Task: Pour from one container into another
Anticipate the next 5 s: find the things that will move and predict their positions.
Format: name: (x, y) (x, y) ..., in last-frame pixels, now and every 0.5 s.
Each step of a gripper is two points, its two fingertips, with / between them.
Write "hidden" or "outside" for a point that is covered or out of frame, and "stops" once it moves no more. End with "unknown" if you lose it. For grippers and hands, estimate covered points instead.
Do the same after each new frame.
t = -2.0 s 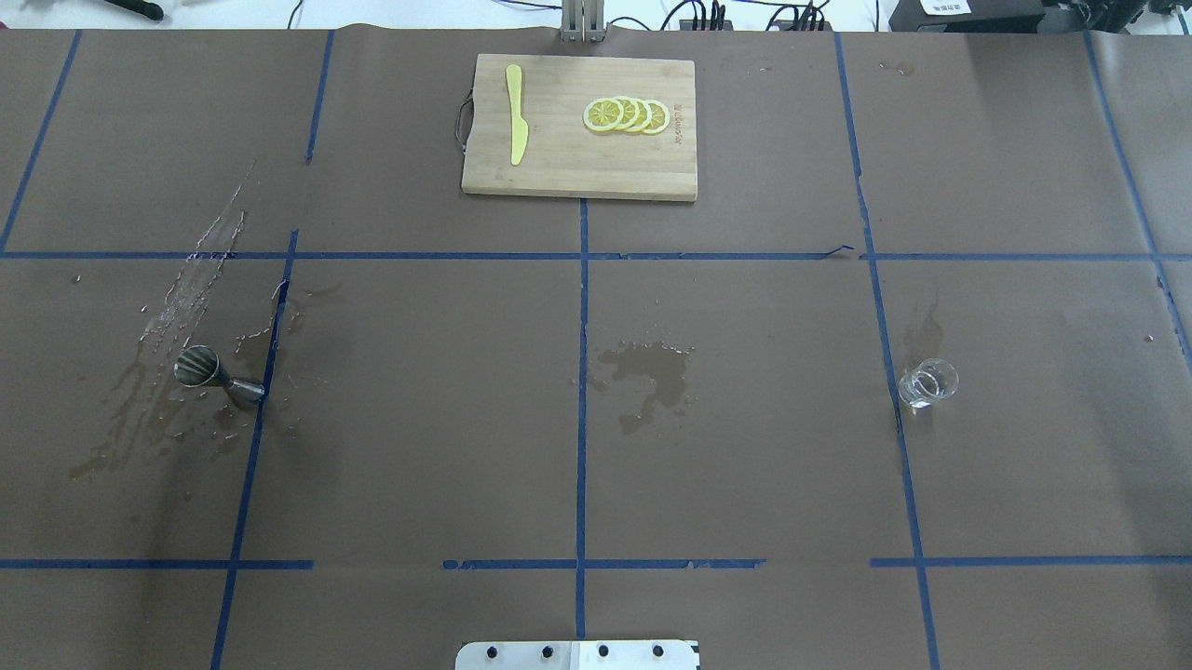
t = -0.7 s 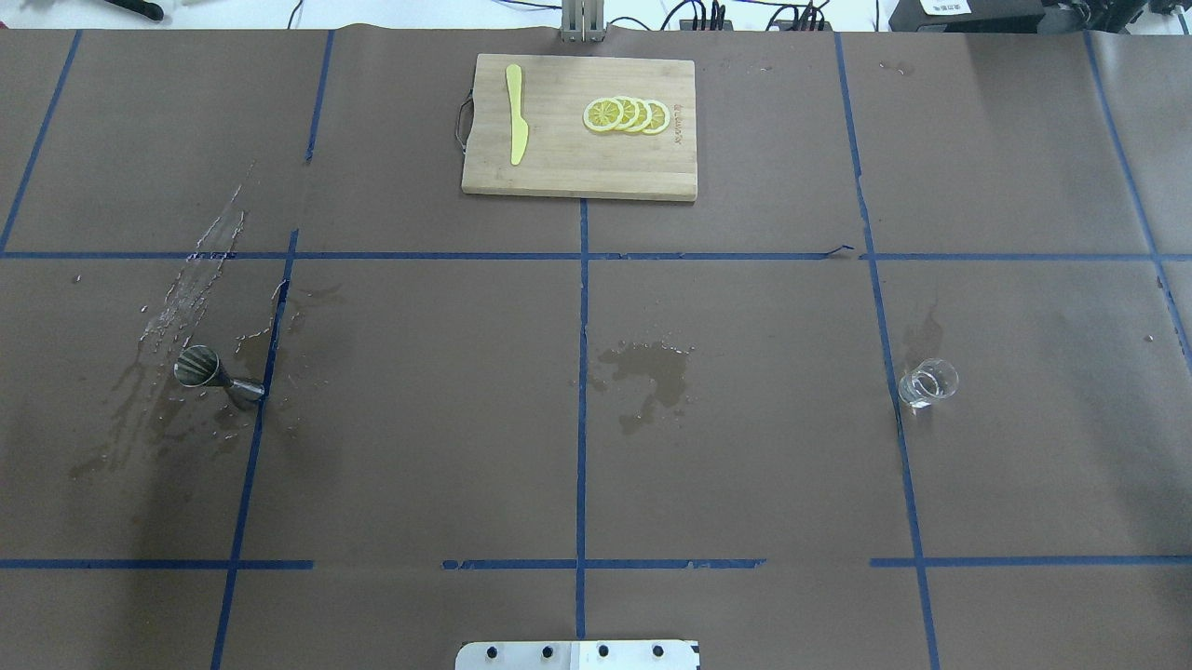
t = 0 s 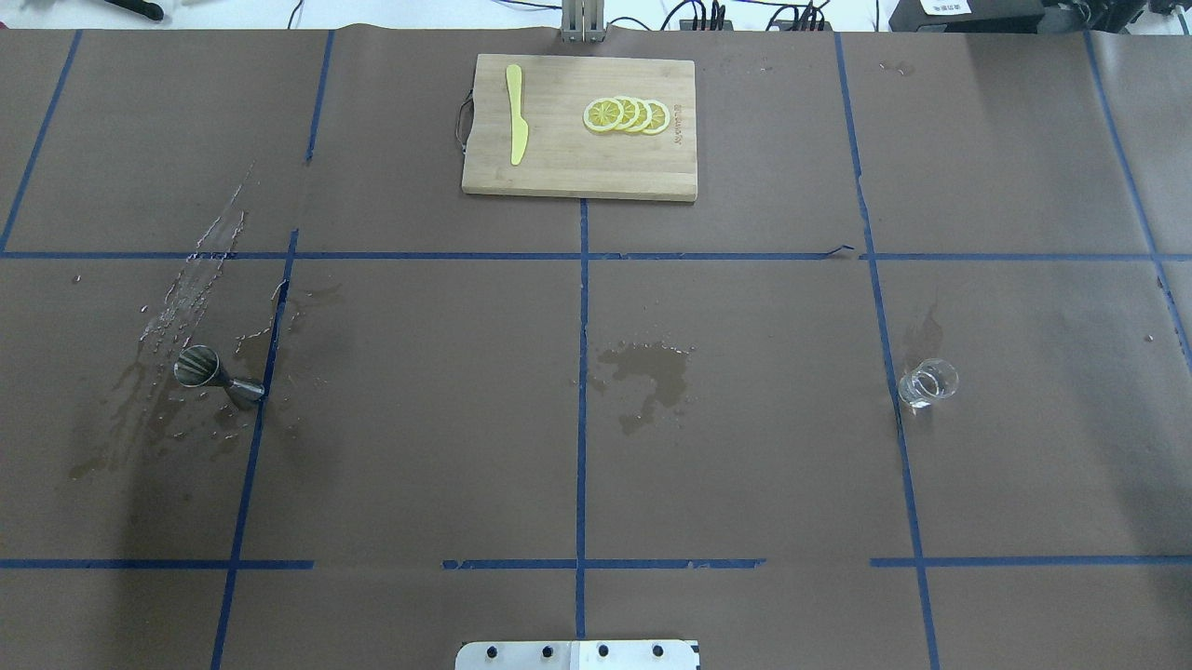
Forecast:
robot's left gripper: outside outside outside (5, 219)/(59, 250) (80, 244)/(142, 269) (134, 299)/(202, 322) (164, 332)/(233, 354) (178, 344)/(246, 366) (195, 358)/(259, 379) (210, 370)/(262, 388) (217, 375)/(262, 391)

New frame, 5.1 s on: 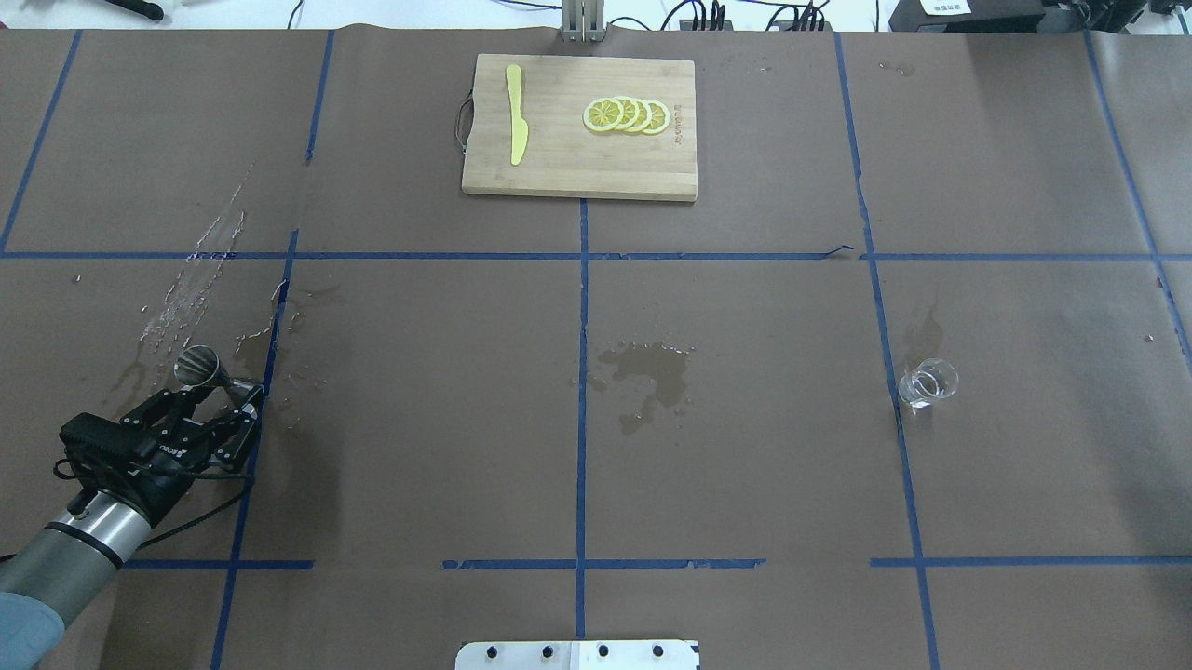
robot's left gripper: (217, 375)/(261, 391) (213, 375)/(255, 390) (215, 375)/(253, 389) (220, 375)/(248, 385) (218, 375)/(246, 386) stops

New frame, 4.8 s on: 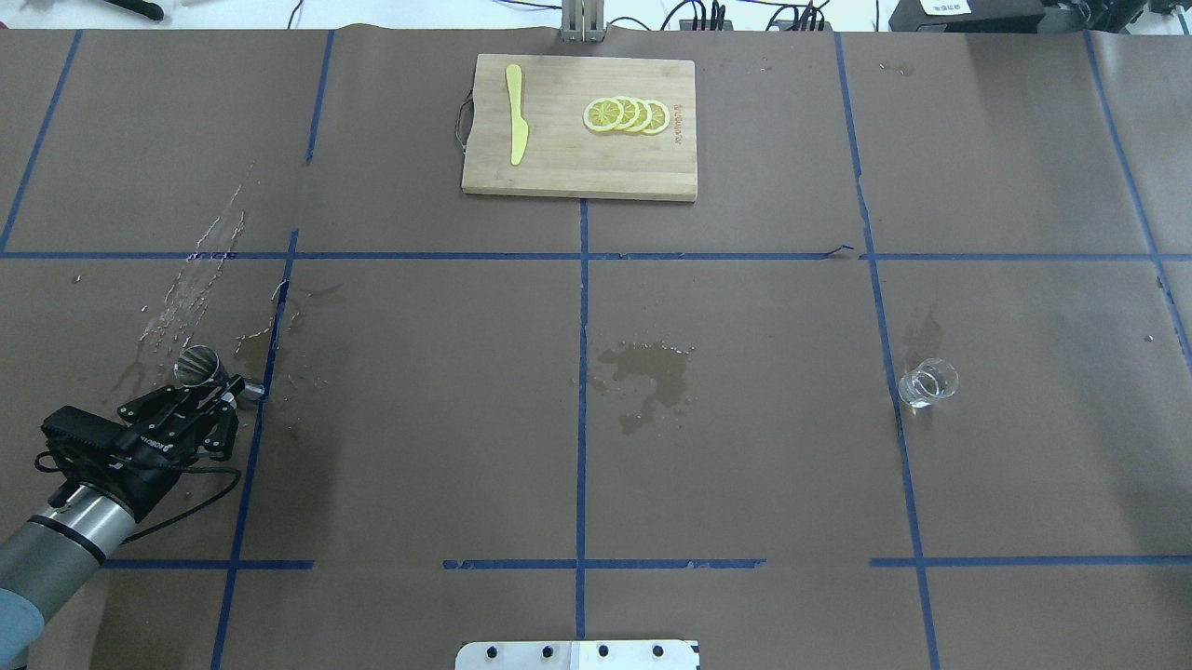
steel double-cone jigger: (220, 378) (217, 375) (212, 369) (213, 358) (220, 347) (251, 333) (358, 324) (498, 285) (569, 299) (581, 308) (580, 309)
robot's left gripper: (220, 371)/(243, 380) (223, 370)/(238, 376) (221, 366)/(235, 371) (216, 355)/(229, 360) (228, 343)/(241, 351) (265, 327)/(274, 343) (380, 322)/(383, 340) (512, 291)/(514, 308) (580, 306)/(583, 324) (593, 317)/(596, 334) (591, 317)/(594, 334)
robot's right gripper: outside outside outside outside outside outside outside outside outside (1037, 210)/(1113, 222) (955, 260)/(1034, 273)

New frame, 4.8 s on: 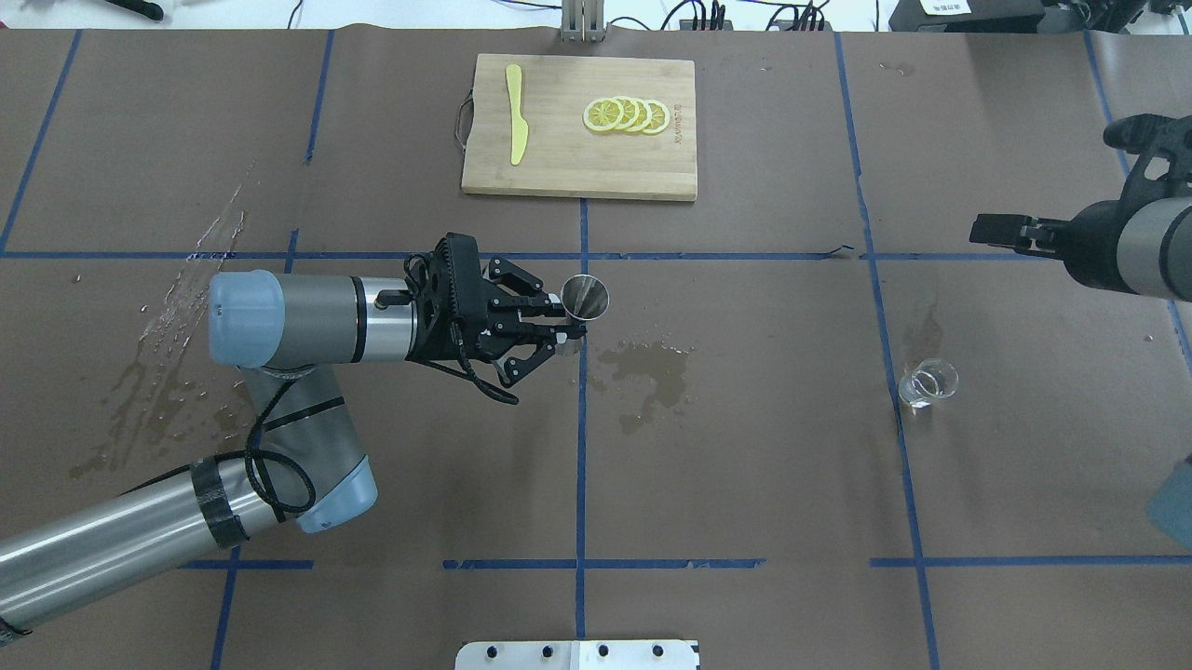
robot's right gripper: (975, 234)/(1052, 249) (929, 302)/(1010, 312) (920, 336)/(1000, 342) (918, 351)/(995, 356) (904, 356)/(979, 361) (904, 361)/(979, 364) (899, 367)/(972, 370) (897, 369)/(964, 372) (898, 373)/(957, 374) (899, 374)/(938, 375) (891, 373)/(930, 374)

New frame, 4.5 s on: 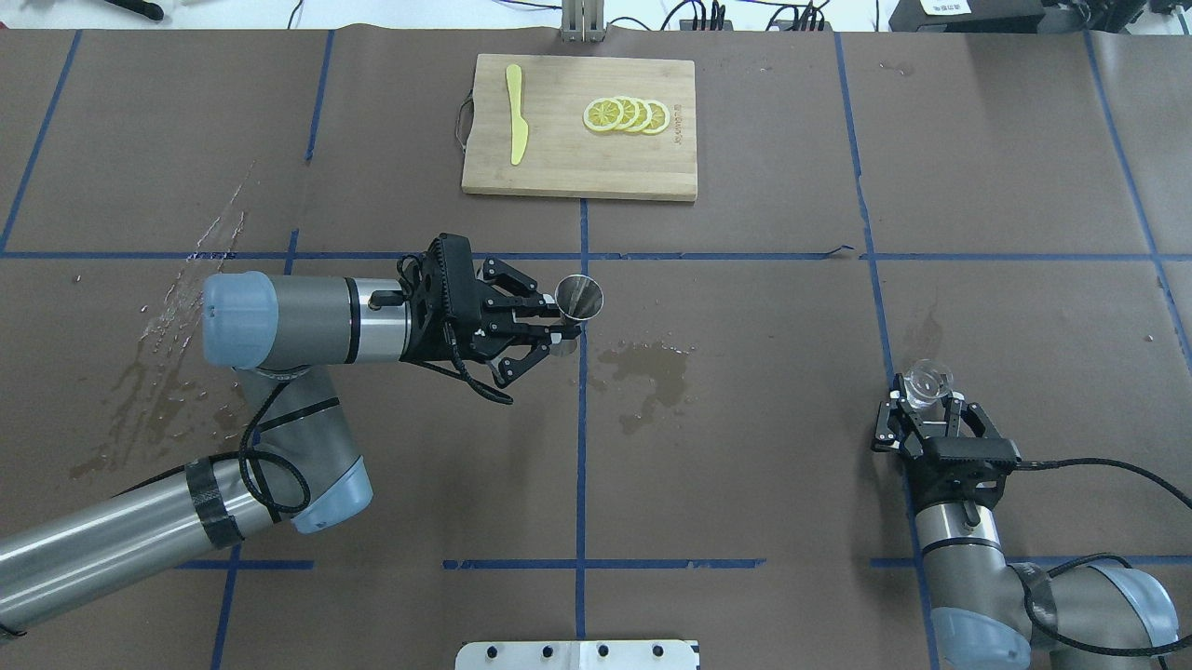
small clear glass cup: (924, 385) (923, 374) (922, 363) (890, 346) (805, 311) (732, 261) (691, 234) (664, 254) (638, 274) (633, 281) (624, 281)
robot's right gripper: (898, 375)/(937, 376) (891, 373)/(930, 374) (895, 359)/(936, 358) (871, 336)/(914, 331) (776, 306)/(821, 297) (708, 249)/(753, 236) (670, 214)/(714, 198) (636, 243)/(679, 224) (621, 275)/(662, 255) stops

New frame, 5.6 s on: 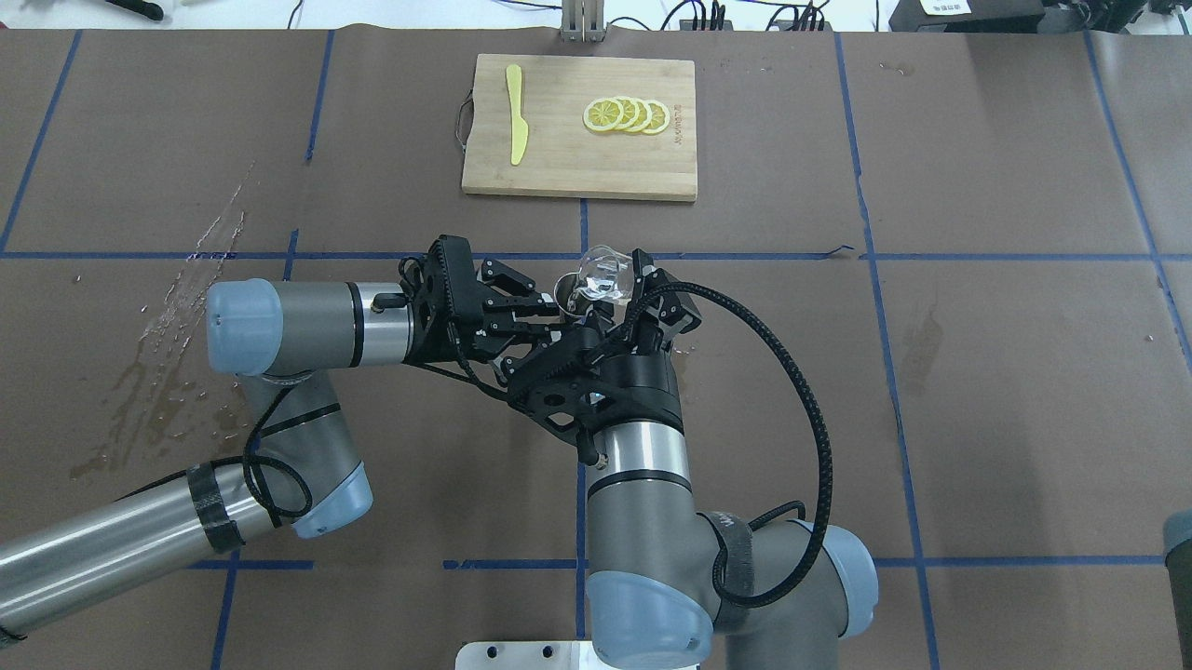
small clear glass cup: (607, 275) (608, 268) (618, 256) (623, 249) (609, 246) (607, 246) (607, 241) (607, 238) (608, 238) (616, 240) (665, 231)
robot's right gripper: (603, 277)/(638, 251) (609, 271)/(640, 244) (618, 259)/(646, 230) (623, 252)/(647, 221) (615, 248)/(636, 215) (617, 248)/(635, 214) (620, 242)/(635, 208) (620, 239)/(636, 204) (607, 241)/(634, 209) (611, 243)/(646, 216) (664, 235)/(703, 209)

